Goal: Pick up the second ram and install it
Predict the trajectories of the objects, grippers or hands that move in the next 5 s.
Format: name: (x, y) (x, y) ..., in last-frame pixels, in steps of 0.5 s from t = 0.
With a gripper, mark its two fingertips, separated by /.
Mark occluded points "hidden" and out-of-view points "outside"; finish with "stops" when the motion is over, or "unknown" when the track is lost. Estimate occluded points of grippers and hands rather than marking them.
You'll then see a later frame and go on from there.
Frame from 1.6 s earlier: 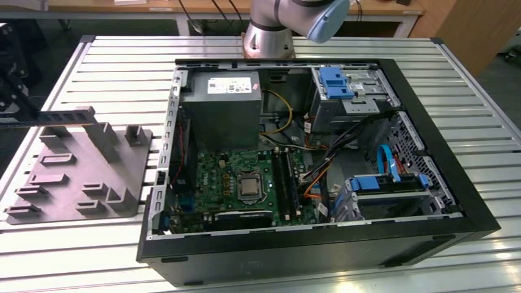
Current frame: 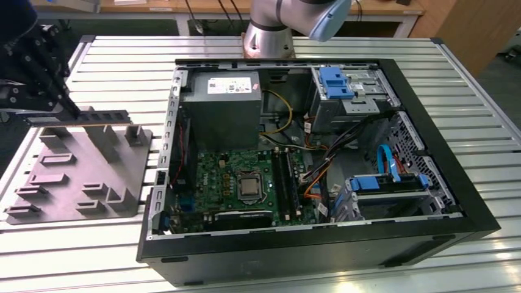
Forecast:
dark blue RAM stick: (78, 119) (94, 118) (110, 118) (126, 117) (143, 116) (159, 116) (175, 116) (192, 115) (208, 115) (226, 115) (241, 115)
gripper: (72, 122)/(72, 124) (86, 122)/(85, 124) (103, 122)/(102, 124) (120, 121)/(119, 123) (137, 121)/(137, 122) (154, 120)/(154, 122) (171, 119)/(171, 121) (188, 119)/(188, 121) (205, 119)/(205, 120) (222, 118)/(221, 120) (238, 118)/(238, 119)

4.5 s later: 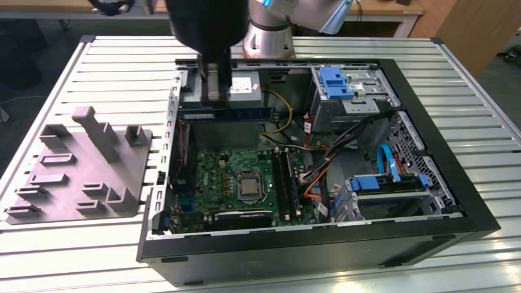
dark blue RAM stick: (226, 115) (241, 115) (252, 115) (260, 115) (260, 117) (261, 119) (261, 122) (261, 125) (261, 128) stops
gripper: (222, 118)/(221, 120) (238, 118)/(238, 119) (253, 117)/(253, 119) (257, 117)/(257, 119) (257, 119)/(257, 121) (258, 122)/(258, 124) (259, 124)/(259, 126) (259, 128)/(259, 130) (259, 130)/(259, 132) stops

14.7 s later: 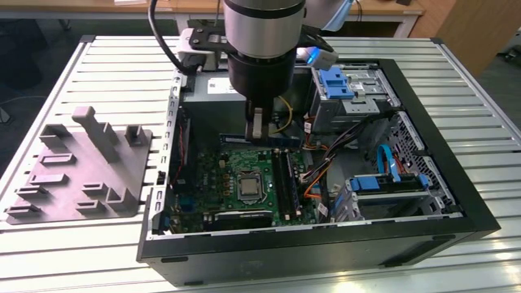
dark blue RAM stick: (260, 141) (261, 142) (261, 143) (261, 144) (261, 146) (261, 147) (261, 148) (262, 149) stops
gripper: (259, 143)/(259, 145) (260, 144)/(260, 146) (261, 145)/(260, 147) (261, 146)/(260, 148) (262, 147)/(261, 149) (262, 148)/(261, 150) (262, 149)/(261, 151) (263, 150)/(262, 152) stops

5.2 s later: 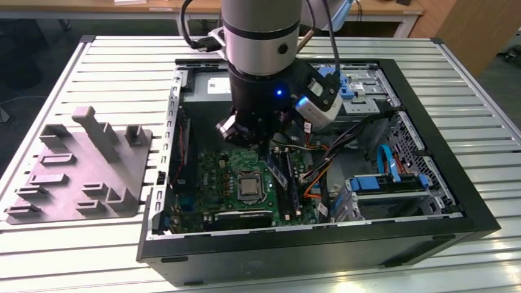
dark blue RAM stick: (262, 153) (262, 154) (262, 155) (261, 156) (261, 157) (261, 158) (264, 158) (269, 158) (271, 159) stops
gripper: (264, 154)/(262, 155) (264, 155)/(262, 156) (264, 157)/(262, 157) (264, 158)/(262, 158) (264, 159)/(262, 159) (264, 159)/(262, 160) (264, 159)/(262, 160) (270, 160)/(268, 160) (274, 161)/(272, 161) stops

